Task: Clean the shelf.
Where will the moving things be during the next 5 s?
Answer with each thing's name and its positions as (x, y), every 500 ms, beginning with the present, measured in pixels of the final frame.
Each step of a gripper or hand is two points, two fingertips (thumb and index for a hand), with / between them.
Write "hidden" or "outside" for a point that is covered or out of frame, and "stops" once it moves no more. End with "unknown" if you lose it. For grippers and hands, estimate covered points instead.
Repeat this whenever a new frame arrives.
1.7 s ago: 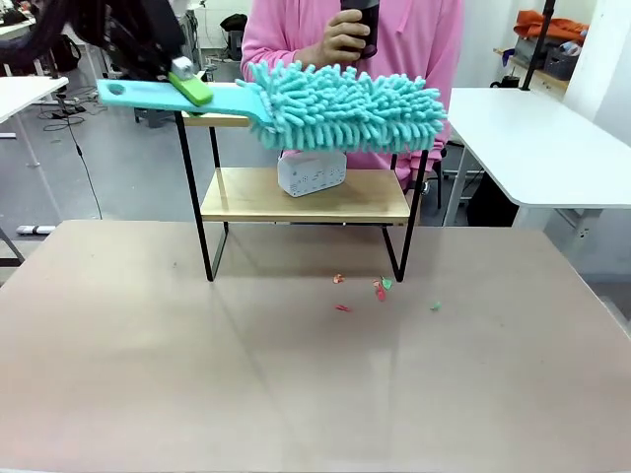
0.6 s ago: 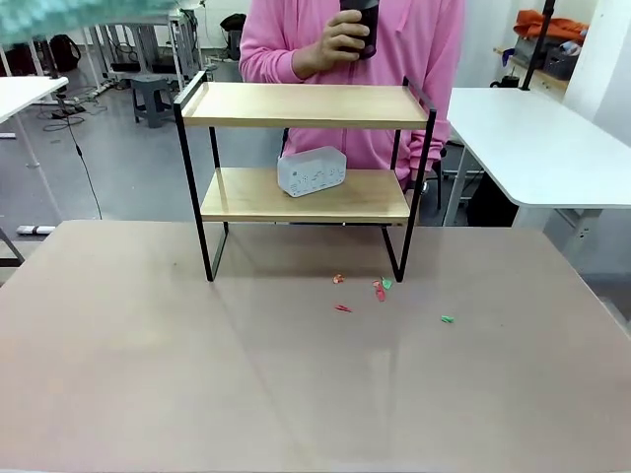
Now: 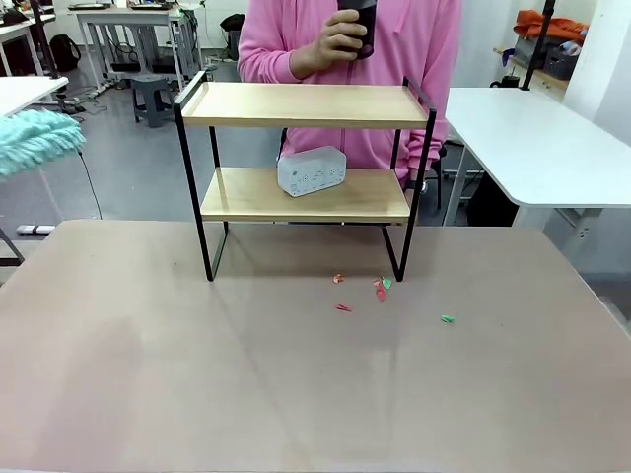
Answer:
turquoise microfiber duster: (25, 146) (23, 143) (22, 141) (22, 141) (37, 93) (147, 71) (176, 84) (211, 198) (232, 288) (227, 292) (235, 285)
black mesh pen holder: (356, 24) (308, 38) (267, 55) (248, 67) (248, 67) hidden hidden hidden (248, 67) stops
hand on the left: (366, 17)/(359, 15) (328, 32)/(294, 21) (294, 53)/(241, 33) (291, 94)/(251, 82) outside outside outside outside outside outside outside
robot's right gripper: outside outside outside outside outside outside outside (544, 180)/(592, 137) (469, 241)/(504, 203) (451, 262)/(486, 215) (439, 258)/(484, 204)

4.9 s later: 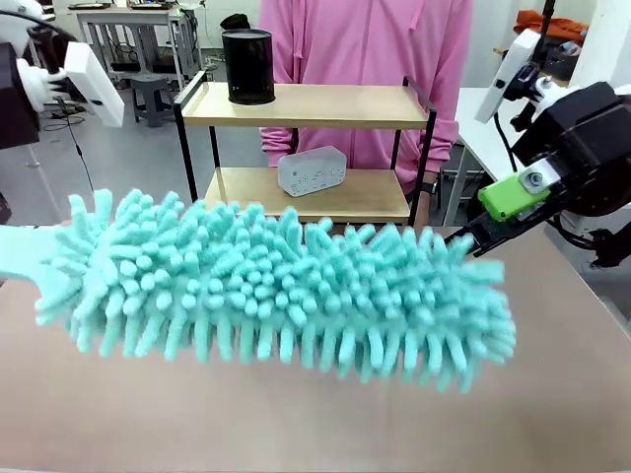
turquoise microfiber duster: (232, 282) (247, 298) (262, 314) (271, 323) (271, 322) (271, 322) (271, 322) (271, 323) (288, 319) (355, 270) (479, 177)
robot's left gripper: outside outside outside outside/(8, 283) outside outside/(0, 278) outside outside/(16, 295) outside/(30, 282) (28, 163)/(53, 233) (52, 135)/(73, 198)
robot's right gripper: (439, 257)/(484, 204) (440, 259)/(484, 205) (425, 289)/(472, 242) (399, 361)/(437, 325) (391, 366)/(425, 328) (398, 386)/(425, 363) (402, 383)/(411, 376) (403, 384)/(409, 378) (406, 385)/(413, 379) (469, 351)/(478, 345) (627, 219)/outside

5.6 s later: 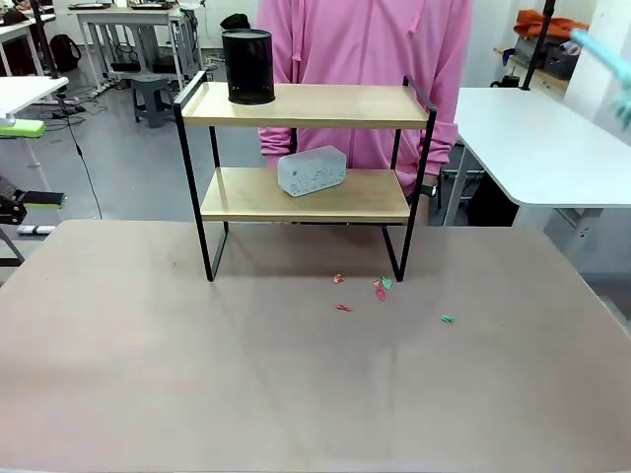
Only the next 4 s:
turquoise microfiber duster: (619, 77) (597, 227) (604, 213) (605, 210) (605, 208) (575, 180) (482, 68) (424, 26) (405, 17)
hand on the right: (411, 228)/(417, 240) (410, 223)/(416, 236) (547, 187)/(522, 214) (565, 175)/(546, 188) (562, 170)/(547, 182) (521, 155)/(510, 167) (445, 105)/(444, 118) (401, 77)/(408, 89) (390, 66)/(386, 82)
robot's right gripper: outside outside outside outside outside outside (626, 283)/outside (487, 239)/(502, 181) (523, 258)/(539, 200)

